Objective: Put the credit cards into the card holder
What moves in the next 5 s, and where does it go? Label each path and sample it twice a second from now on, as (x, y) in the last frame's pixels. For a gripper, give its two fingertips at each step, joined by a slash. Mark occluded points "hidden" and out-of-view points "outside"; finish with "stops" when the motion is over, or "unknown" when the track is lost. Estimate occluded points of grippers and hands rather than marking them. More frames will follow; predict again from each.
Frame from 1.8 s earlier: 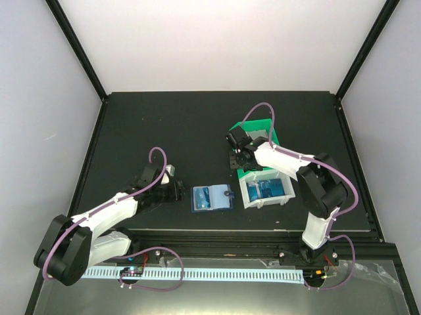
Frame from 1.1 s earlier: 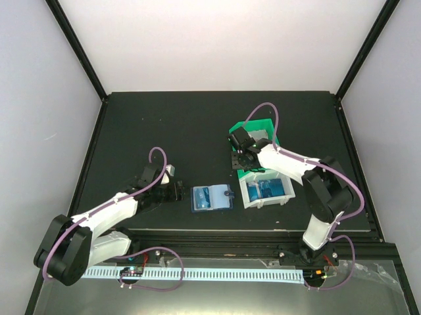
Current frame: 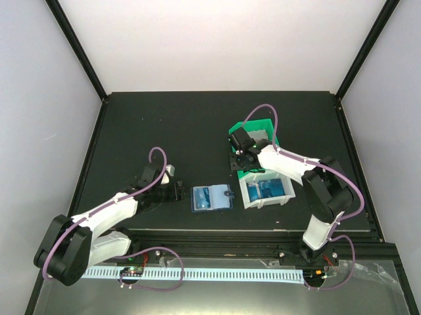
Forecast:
left gripper: (184, 187)/(184, 194) (198, 178)/(198, 184) (212, 170)/(212, 173) (227, 164)/(227, 167) (234, 160)/(232, 164) stops
right gripper: (232, 171)/(237, 171) (237, 166)/(241, 170) (243, 161)/(245, 169) (243, 161)/(245, 169) (242, 161)/(244, 169) (241, 161)/(244, 169) (242, 162)/(245, 168) (246, 160)/(250, 166) (244, 160)/(248, 167) (241, 160)/(245, 167) (239, 160)/(243, 167)

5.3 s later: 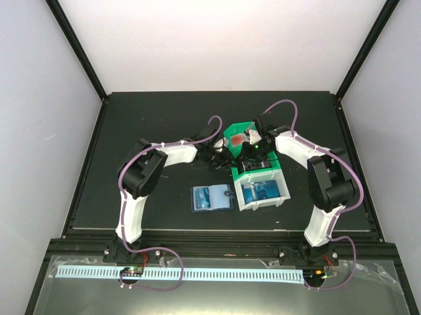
black credit card: (254, 164) (254, 164) (254, 164) (253, 164) (251, 160) (248, 155) (249, 151) (248, 148) (248, 146) (247, 146) (245, 149)
black credit card: hidden hidden hidden hidden hidden (249, 154) (250, 150) (250, 148) (250, 146) (251, 145) (254, 144)
left gripper: (236, 161)/(234, 165) (236, 161)/(234, 165) (236, 161)/(234, 165) (237, 161)/(235, 165) (242, 156)/(241, 160) (248, 150)/(248, 154) (246, 147)/(246, 152) (247, 145)/(247, 150) (248, 144)/(248, 148) (247, 144)/(247, 147) (245, 146)/(245, 150)
right gripper: (238, 161)/(242, 167) (241, 161)/(245, 167) (238, 162)/(241, 167) (239, 162)/(243, 167) (245, 158)/(248, 162) (253, 152)/(253, 156) (255, 148)/(255, 152) (256, 146)/(256, 149) (256, 144)/(256, 147) (257, 143)/(257, 146) (259, 141)/(259, 145)

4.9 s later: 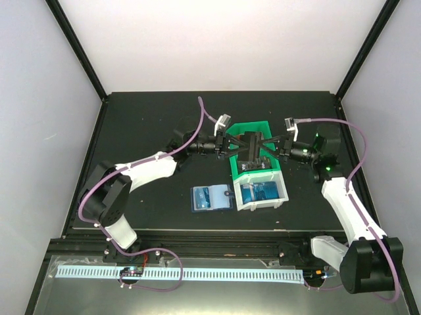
black credit card: (246, 148) (234, 157) (215, 171) (206, 180) (201, 189) (198, 196) (206, 198) (209, 193) stops
black credit card: (253, 144) (257, 144) (249, 155) (248, 162) (250, 164) stops
left gripper: (247, 145)/(247, 148) (234, 155)/(234, 158) (214, 168)/(214, 171) (205, 178)/(205, 181) (200, 186)/(200, 190) (197, 193)/(197, 197) (205, 195)/(205, 199) (207, 192)/(207, 195) stops
right gripper: (258, 142)/(258, 145) (262, 142)/(263, 145) (253, 151)/(254, 155) (248, 157)/(250, 162) (238, 163)/(241, 171) (216, 192)/(219, 201) (222, 202)/(225, 210) (222, 200)/(225, 209) (220, 198)/(223, 206) stops

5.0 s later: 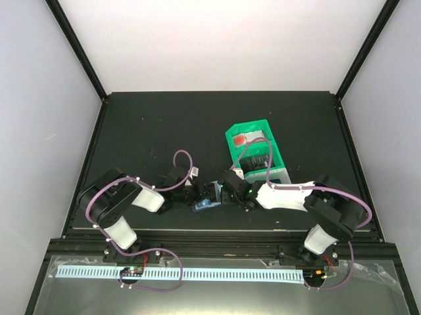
blue card holder: (210, 196) (208, 194) (202, 195) (201, 195) (201, 195) (202, 194) (204, 194) (207, 194) (207, 194) (208, 194) (202, 194)
left gripper: (208, 192)/(208, 195) (212, 190)/(212, 193) (214, 189)/(213, 192) (210, 189)/(208, 196) (209, 190)/(207, 198) (212, 190)/(210, 196) (215, 190)/(213, 194) (208, 185)/(206, 192) (192, 188)/(191, 195) (188, 188)/(188, 196) (186, 191)/(185, 197)
right gripper: (220, 196)/(223, 203) (220, 194)/(222, 202) (219, 193)/(221, 202) (216, 192)/(218, 201) (214, 192)/(216, 201) (214, 193)/(216, 202) (216, 194)/(219, 203) (217, 191)/(220, 200) (213, 190)/(217, 199) (218, 192)/(221, 199) (215, 188)/(217, 196)

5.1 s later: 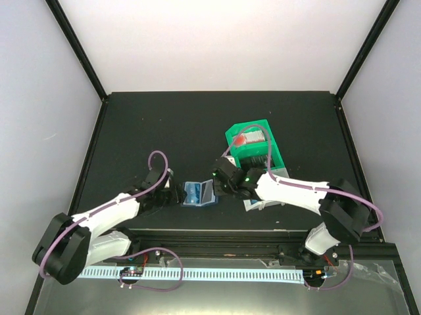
blue card holder: (200, 194) (194, 192) (197, 190) (201, 189) (205, 188) (201, 186) (196, 184) (194, 182) (195, 181) (192, 177) (196, 171)
right gripper: (214, 187)/(216, 195) (199, 182)/(201, 191) (190, 178)/(193, 187) (198, 177)/(202, 186) (222, 182)/(226, 192) (215, 183)/(218, 194) (205, 183)/(207, 194) (198, 186)/(201, 193) (191, 188)/(196, 194) (195, 184)/(199, 190) (198, 179)/(201, 186)

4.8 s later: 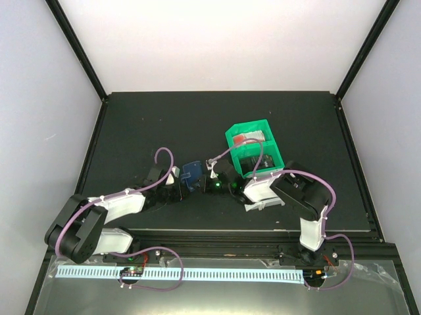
blue card holder: (193, 176) (203, 162) hidden (210, 188) (210, 190) (209, 191) (209, 191) (209, 191) (209, 193) stops
left gripper: (188, 189)/(187, 196) (183, 189)/(180, 196) (165, 157)/(162, 174) (157, 147)/(155, 164) (165, 161)/(162, 175) (177, 177)/(174, 187) (189, 183)/(185, 189) (196, 187)/(192, 192) (198, 187)/(195, 193) (200, 186)/(198, 193) (202, 185)/(200, 192)
right gripper: (195, 183)/(199, 190) (202, 173)/(205, 180) (195, 178)/(199, 184) (179, 201)/(181, 208) (193, 196)/(196, 203) (207, 186)/(212, 193) (210, 181)/(214, 188) (210, 181)/(214, 188) (210, 183)/(214, 191) (209, 185)/(213, 193) (207, 187)/(210, 196)

